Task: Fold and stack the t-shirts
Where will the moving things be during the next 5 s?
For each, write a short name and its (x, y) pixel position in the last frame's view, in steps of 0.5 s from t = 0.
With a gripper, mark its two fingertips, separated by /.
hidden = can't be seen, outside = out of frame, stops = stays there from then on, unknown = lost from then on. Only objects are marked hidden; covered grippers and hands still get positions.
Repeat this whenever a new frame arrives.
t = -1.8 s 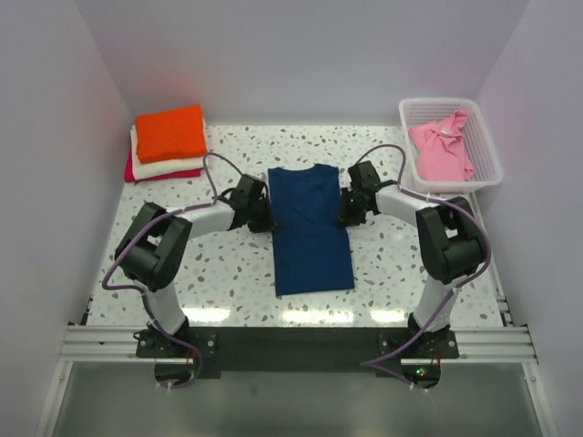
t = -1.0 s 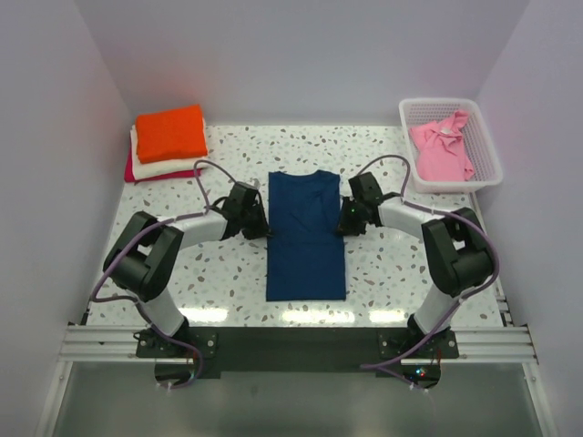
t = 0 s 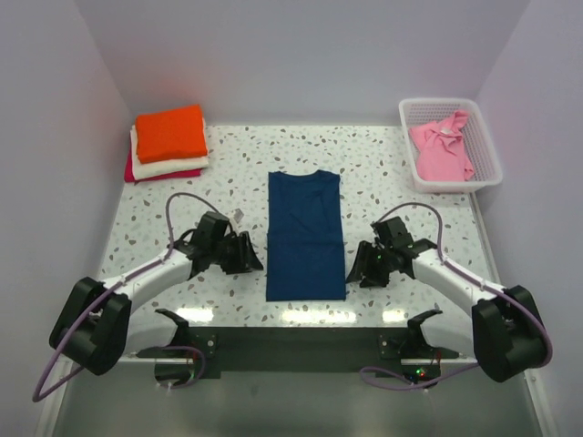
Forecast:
robot's left gripper: (252, 269)/(262, 267) (256, 291)/(266, 289) (264, 300)/(271, 299) (266, 302)/(272, 300) (267, 297)/(267, 297) (262, 296)/(270, 295) (270, 297)/(276, 296) (272, 299)/(272, 299) (267, 304)/(267, 304) (274, 284)/(274, 284) (277, 252)/(277, 252)
robot's right gripper: (347, 280)/(359, 284) (342, 291)/(352, 295) (340, 295)/(348, 299) (338, 295)/(345, 298) (342, 296)/(343, 297) (343, 296)/(343, 296) (343, 296)/(343, 296) (342, 295)/(343, 295) (345, 302)/(345, 302) (349, 284)/(349, 285) (343, 254)/(343, 254)

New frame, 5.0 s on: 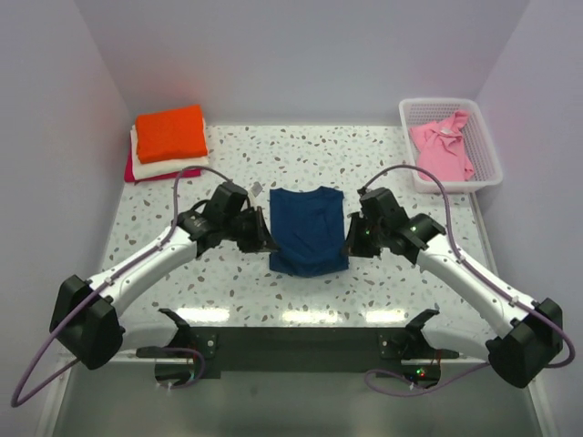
navy blue t-shirt: (308, 232) (308, 226) (309, 221) (309, 215) (302, 196) (300, 194) (299, 246) (300, 266) (300, 250) (300, 241) (300, 239)
robot's left gripper: (278, 249)/(278, 249) (283, 221)/(283, 221) (284, 203)/(284, 203) (281, 192)/(281, 192) (264, 183)/(264, 183) (264, 187)/(264, 187) (261, 238)/(261, 238) (254, 246)/(254, 246) (254, 227)/(259, 223) (249, 207)/(254, 204) (274, 232)/(274, 232)
robot's right gripper: (342, 252)/(342, 252) (338, 222)/(338, 222) (336, 201)/(337, 201) (330, 186)/(330, 186) (316, 167)/(316, 167) (313, 173)/(313, 173) (328, 227)/(328, 227) (338, 243)/(338, 244) (329, 212)/(335, 216) (341, 201)/(350, 205) (311, 220)/(317, 220)

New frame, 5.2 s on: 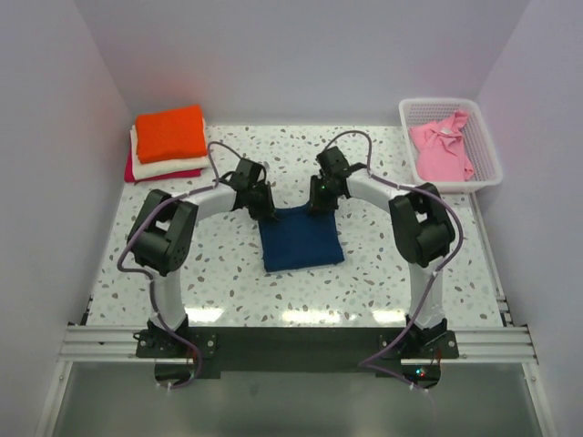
navy blue t-shirt: (301, 238) (302, 232) (303, 226) (303, 226) (303, 227) (303, 227) (303, 226) (294, 223) (263, 202) (244, 172) (232, 145)
robot's left gripper: (279, 218)/(279, 218) (271, 209)/(272, 208) (256, 205)/(270, 197) (253, 232)/(269, 223) (254, 237)/(270, 229) (261, 232)/(277, 225) (269, 223)/(282, 219) (265, 217)/(265, 217) (237, 188)/(237, 188) (222, 144)/(222, 144) (212, 117)/(212, 117)
robot's right gripper: (309, 212)/(315, 213) (313, 201)/(316, 205) (316, 198)/(320, 204) (313, 201)/(319, 207) (296, 244)/(300, 247) (295, 242)/(299, 245) (296, 233)/(300, 236) (303, 212)/(309, 215) (325, 222)/(332, 224) (337, 233)/(344, 234) (345, 243)/(353, 243)

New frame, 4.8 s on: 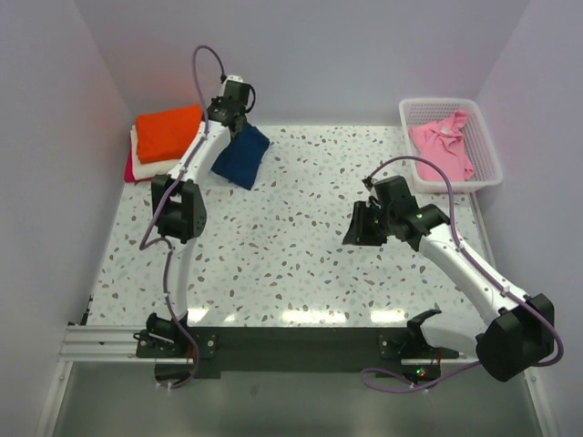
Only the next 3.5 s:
navy blue t-shirt: (240, 155) (215, 123) (199, 115) (180, 112) (173, 113) (168, 115) (170, 121) (170, 124)
robot's left gripper: (218, 127)/(218, 127) (203, 101)/(203, 101) (185, 99)/(185, 99) (153, 101)/(153, 101) (155, 99)/(155, 99) (140, 105)/(143, 103) (131, 115)/(148, 102) (209, 168)/(231, 164)
robot's right gripper: (344, 241)/(352, 242) (346, 244)/(354, 245) (345, 245)/(353, 246) (345, 246)/(352, 246) (344, 244)/(351, 245) (343, 244)/(351, 245) (343, 234)/(355, 235) (348, 222)/(362, 223)

